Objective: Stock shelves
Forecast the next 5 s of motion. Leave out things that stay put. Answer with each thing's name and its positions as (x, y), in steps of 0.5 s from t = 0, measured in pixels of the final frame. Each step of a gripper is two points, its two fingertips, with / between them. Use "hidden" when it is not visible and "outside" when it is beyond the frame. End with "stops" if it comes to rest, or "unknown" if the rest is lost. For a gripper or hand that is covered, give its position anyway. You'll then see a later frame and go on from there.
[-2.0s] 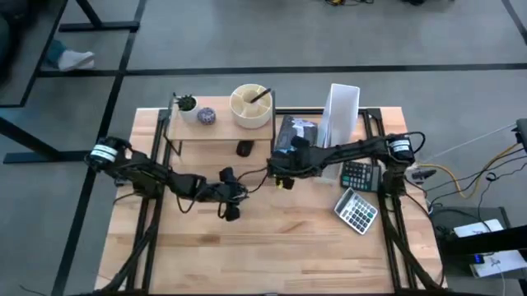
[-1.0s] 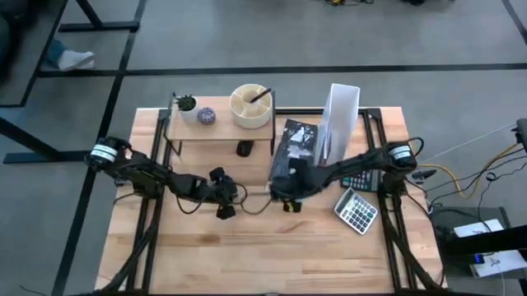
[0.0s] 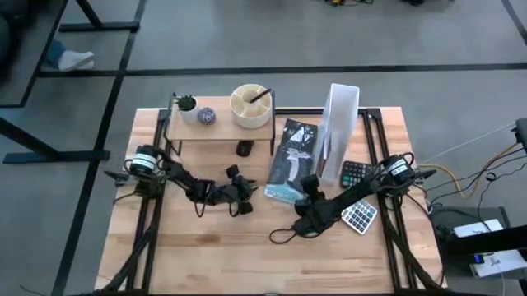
blue book: (289, 175) (287, 175) (286, 174) (284, 172) (283, 172) (284, 174) (294, 163) (319, 134) (345, 105) (356, 91) (347, 100)
right gripper: (298, 200)/(299, 207) (292, 196)/(294, 204) (289, 193)/(291, 202) (289, 186)/(291, 194) (290, 185)/(291, 192) (291, 188)/(292, 193) (303, 177)/(303, 181) (328, 149)/(327, 154) (354, 122)/(352, 127) (365, 108)/(361, 112) (352, 113)/(347, 115)

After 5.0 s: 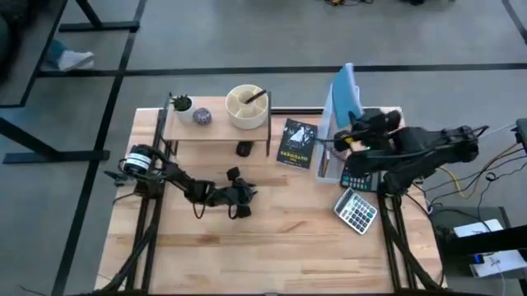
blue book: (347, 100) (343, 115) (338, 130) (334, 142) (331, 147) stops
left gripper: (256, 185)/(258, 192) (256, 185)/(258, 192) (256, 186)/(258, 192) (256, 186)/(258, 192) (256, 186)/(258, 192) (256, 186)/(258, 192) (256, 186)/(258, 192) (257, 187)/(259, 193) (249, 192)/(250, 197) (244, 194)/(244, 198) (238, 195)/(238, 199)
right gripper: (352, 113)/(347, 115) (347, 125)/(342, 126) (342, 137)/(337, 137) (338, 147)/(332, 147) (336, 151)/(327, 151) (334, 156)/(324, 154) (331, 165)/(320, 163) (304, 179)/(293, 177) (291, 168)/(284, 167) (291, 163)/(287, 165) (291, 159)/(290, 163)

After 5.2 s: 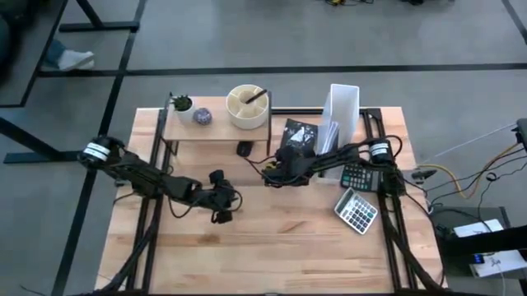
black paperback book: (298, 143) (293, 154) (282, 183) (282, 185) (281, 187) (282, 187) (288, 190) (290, 191) (297, 194) (325, 181) (344, 164)
left gripper: (236, 196)/(236, 200) (236, 195)/(236, 200) (236, 195)/(236, 199) (245, 188)/(247, 194) (255, 184)/(258, 191) (264, 185)/(266, 192) (264, 185)/(266, 192) (261, 185)/(263, 192) (252, 187)/(253, 192) stops
right gripper: (291, 157)/(291, 163) (287, 170)/(286, 175) (277, 201)/(277, 206) (287, 207)/(289, 213) (291, 208)/(293, 215) (284, 202)/(287, 209) (283, 200)/(285, 206) (286, 199)/(288, 202) (297, 194)/(299, 196) (327, 176)/(330, 175) (349, 158)/(352, 156)

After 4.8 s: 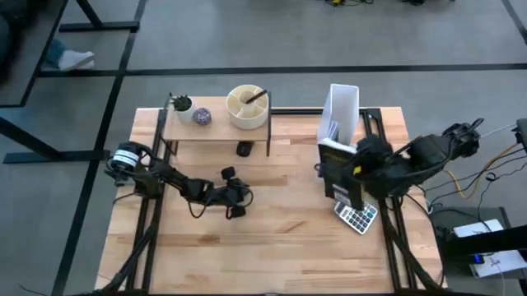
blue book: (329, 149) hidden hidden hidden (320, 148) stops
black paperback book: (342, 173) (347, 150) (347, 139) (340, 141) (330, 148) (329, 152) (324, 153) stops
right gripper: (346, 165)/(349, 163) (353, 148)/(357, 146) (349, 142)/(354, 140) (338, 146)/(344, 145) (327, 152)/(333, 152) (324, 155)/(333, 156) (317, 155)/(330, 157) (316, 170)/(329, 173) (322, 189)/(333, 194) (328, 194)/(338, 200) (339, 200)/(344, 207)

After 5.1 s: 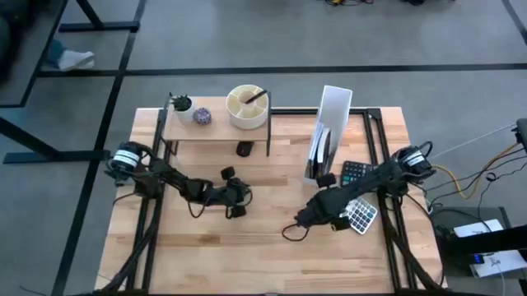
white calculator: (356, 211) (357, 211) (359, 213) (356, 217) (344, 208) hidden hidden hidden hidden hidden hidden
right gripper: (342, 201)/(346, 209) (346, 205)/(348, 212) (349, 207)/(351, 213) (347, 210)/(349, 214) (339, 203)/(341, 206) (333, 192)/(336, 194) (329, 181)/(332, 184) (324, 170)/(328, 173) (320, 165)/(324, 168) (315, 164)/(320, 166) (313, 165)/(321, 168)

